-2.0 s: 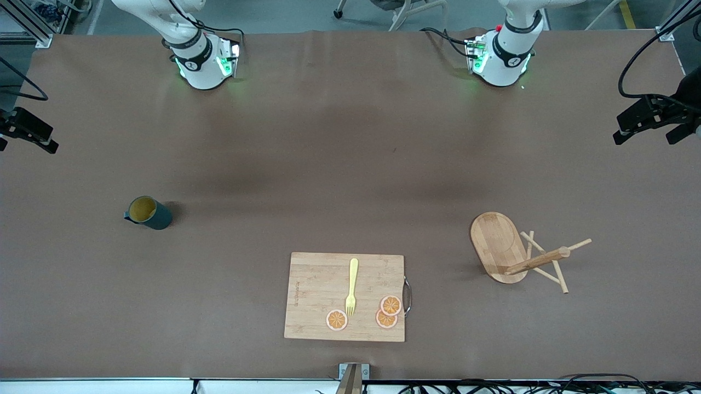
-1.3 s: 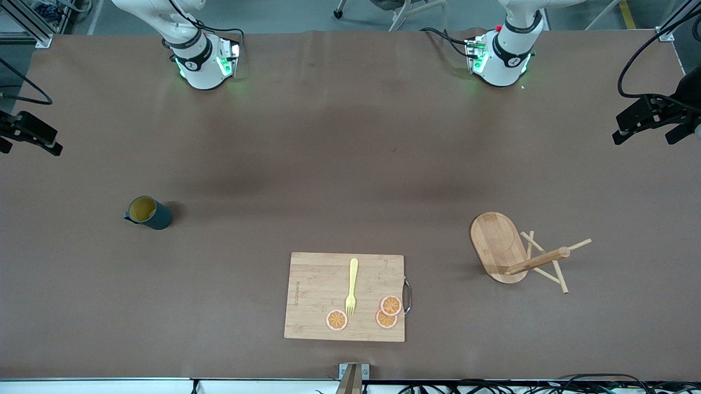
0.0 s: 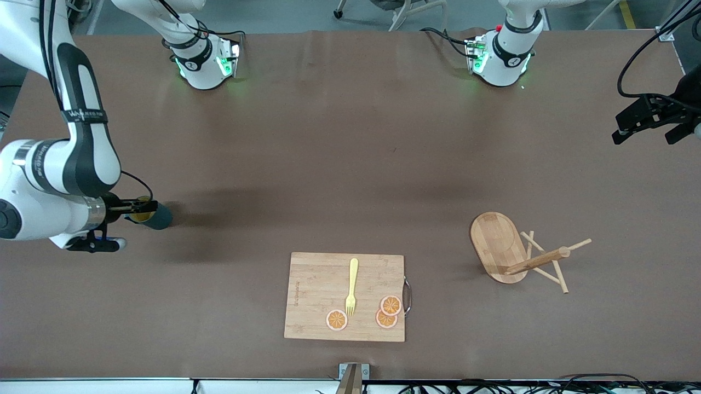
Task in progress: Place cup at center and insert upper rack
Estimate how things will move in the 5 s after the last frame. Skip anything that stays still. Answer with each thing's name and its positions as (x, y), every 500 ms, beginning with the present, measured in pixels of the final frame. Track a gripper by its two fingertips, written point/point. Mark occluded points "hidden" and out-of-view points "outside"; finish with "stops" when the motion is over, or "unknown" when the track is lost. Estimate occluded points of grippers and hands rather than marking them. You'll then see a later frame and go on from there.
teal cup: (149, 212) (149, 212) (149, 212) (149, 212) (149, 212) (150, 213) (151, 215) (153, 217) (161, 217) (198, 217) (244, 214)
robot's right gripper: (123, 203)/(154, 204) (132, 210)/(162, 211) (138, 212)/(167, 212) (142, 211)/(170, 212) (149, 211)/(168, 211) (152, 211)/(165, 211) (155, 211)/(160, 211) (156, 211)/(157, 211) (160, 209)/(161, 209) (196, 212)/(197, 212) (245, 209)/(247, 209)

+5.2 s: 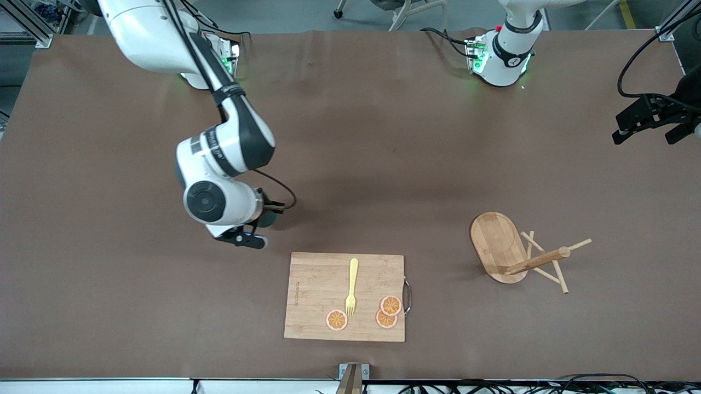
teal cup: (260, 213) (306, 207) (343, 194) (373, 180) (378, 179) (383, 178) stops
robot's left gripper: (616, 141)/(665, 140) (615, 141)/(664, 140) (615, 141)/(664, 140) (615, 141)/(664, 140) (615, 141)/(664, 140) (615, 141)/(664, 140) (615, 141)/(664, 140) (587, 138)/(635, 140) (510, 124)/(556, 121) (409, 111)/(450, 103) (335, 127)/(367, 113)
robot's right gripper: (266, 204)/(268, 204) (317, 201)/(318, 201) (355, 187)/(357, 187) (387, 172)/(388, 172) (391, 173)/(392, 173) (394, 169)/(396, 169) (385, 168)/(404, 172) (370, 167)/(400, 174) (261, 176)/(296, 190) (130, 192)/(167, 204) (21, 183)/(62, 186)

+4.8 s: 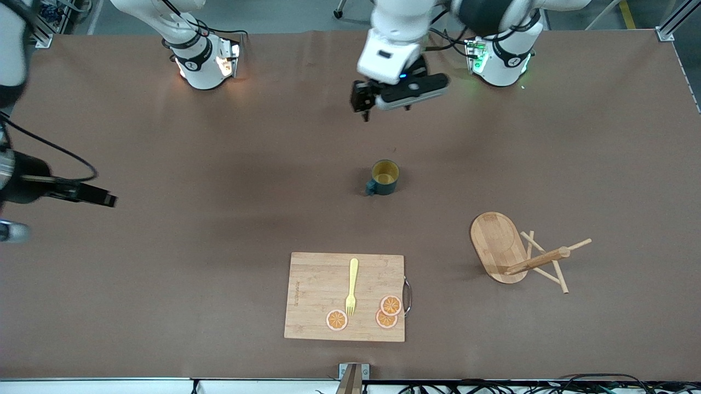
robot's left gripper: (365, 118)/(402, 108) (323, 137)/(353, 121) (323, 154)/(347, 135) (329, 171)/(350, 153) (334, 180)/(356, 164) (336, 188)/(359, 172) (345, 196)/(367, 180) (343, 198)/(363, 184) (346, 199)/(365, 186) (348, 200)/(367, 187) (352, 202)/(369, 190)
robot's right gripper: (70, 194)/(109, 200) outside/(38, 176) (12, 182)/(56, 182) (8, 176)/(53, 177) (5, 179)/(50, 181) stops

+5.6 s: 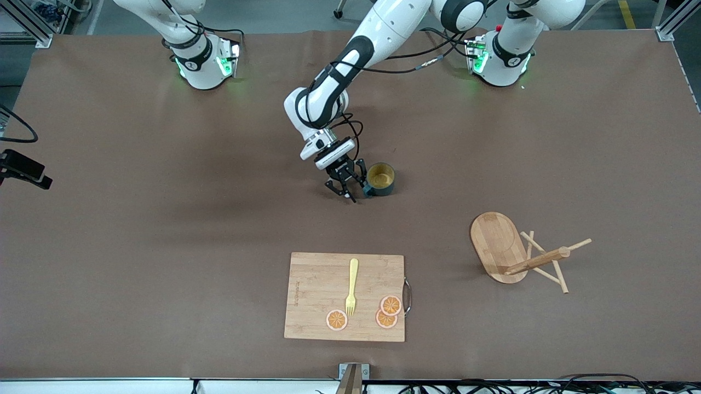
teal cup: (379, 180) (378, 184) (385, 184) (400, 182) hidden (442, 171) (463, 176) (486, 178) (491, 189) (497, 200) (505, 205)
robot's left gripper: (355, 201)/(367, 193) (364, 199)/(366, 198) (368, 201)/(369, 199) (379, 198)/(380, 197) (408, 187)/(409, 185) (430, 194)/(431, 192) (450, 198)/(450, 196) (477, 197)/(478, 196) (482, 213)/(483, 211) (493, 226)/(494, 224) (505, 230)/(505, 229)
robot's right gripper: (2, 182)/(47, 185) (2, 182)/(47, 185) (2, 182)/(47, 185) (3, 182)/(48, 184) (4, 180)/(50, 183) (11, 176)/(56, 178) (15, 151)/(60, 152) (32, 150)/(77, 149) stops

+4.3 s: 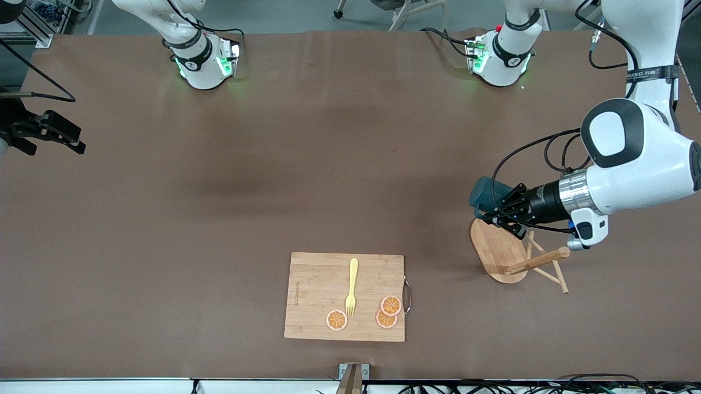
teal cup: (492, 197) (503, 204) (507, 207) (502, 208) (496, 211) (498, 223) (507, 230) (518, 234) (524, 239) stops
robot's left gripper: (485, 220)/(486, 219) (499, 228)/(499, 227) (506, 231)/(506, 230) (496, 231)/(497, 229) (490, 233)/(491, 232) (495, 248)/(495, 246) (504, 255)/(504, 254) (522, 260)/(522, 258) (525, 263)/(525, 259) (539, 280)/(536, 251) (567, 278)/(568, 244)

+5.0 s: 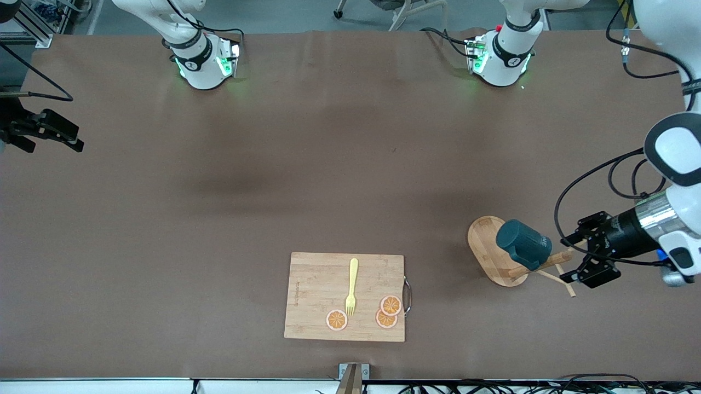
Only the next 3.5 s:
robot's left gripper: (565, 279)/(565, 245) (584, 231)/(608, 210) (620, 177)/(661, 170) (629, 150)/(676, 151) (628, 146)/(676, 151) (627, 146)/(675, 151) (618, 147)/(665, 149) (616, 147)/(664, 149)

